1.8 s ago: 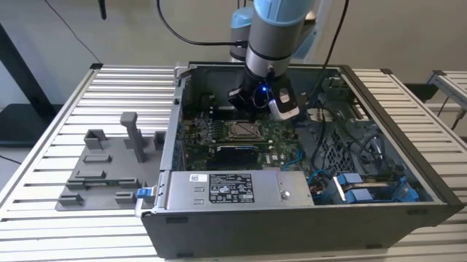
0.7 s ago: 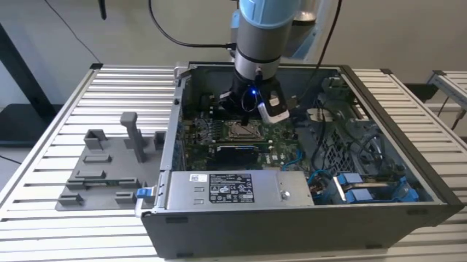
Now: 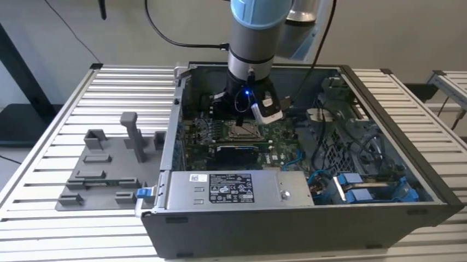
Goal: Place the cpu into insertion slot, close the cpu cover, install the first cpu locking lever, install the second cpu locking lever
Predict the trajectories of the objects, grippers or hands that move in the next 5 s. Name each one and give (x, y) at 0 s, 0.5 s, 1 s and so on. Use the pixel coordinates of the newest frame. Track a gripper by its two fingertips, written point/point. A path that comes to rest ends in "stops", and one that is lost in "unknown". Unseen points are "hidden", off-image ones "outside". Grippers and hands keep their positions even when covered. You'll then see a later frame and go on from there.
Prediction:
gripper: (239, 124)/(239, 124) (235, 126)/(234, 126) (231, 127)/(230, 127) (230, 129)/(230, 129) (230, 129)/(230, 129) (230, 129)/(230, 129) (230, 129)/(230, 129) (230, 129)/(230, 129) (229, 129)/(228, 129) stops

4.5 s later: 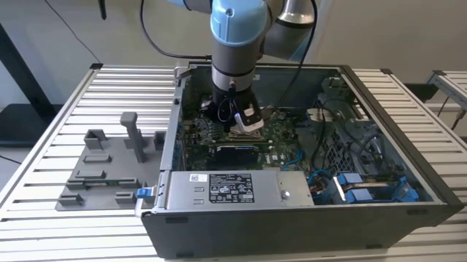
gripper: (228, 131)/(227, 131) (226, 132)/(226, 132) (225, 134)/(225, 134) (224, 135)/(224, 135) (224, 135)/(224, 135) (225, 130)/(224, 130) (225, 124)/(224, 124) (227, 118)/(227, 118) (234, 116)/(234, 116) (238, 116)/(238, 116) (238, 118)/(238, 118)

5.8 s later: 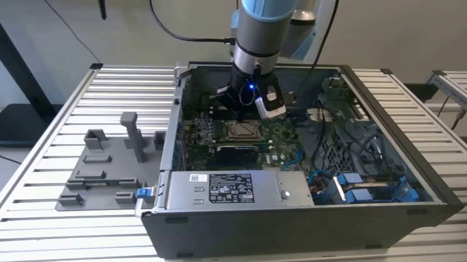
gripper: (241, 120)/(240, 120) (241, 121)/(240, 121) (241, 122)/(240, 122) (240, 124)/(240, 124) (238, 126)/(237, 126) (235, 128)/(235, 128) (231, 131)/(231, 131) (230, 133)/(229, 133) stops

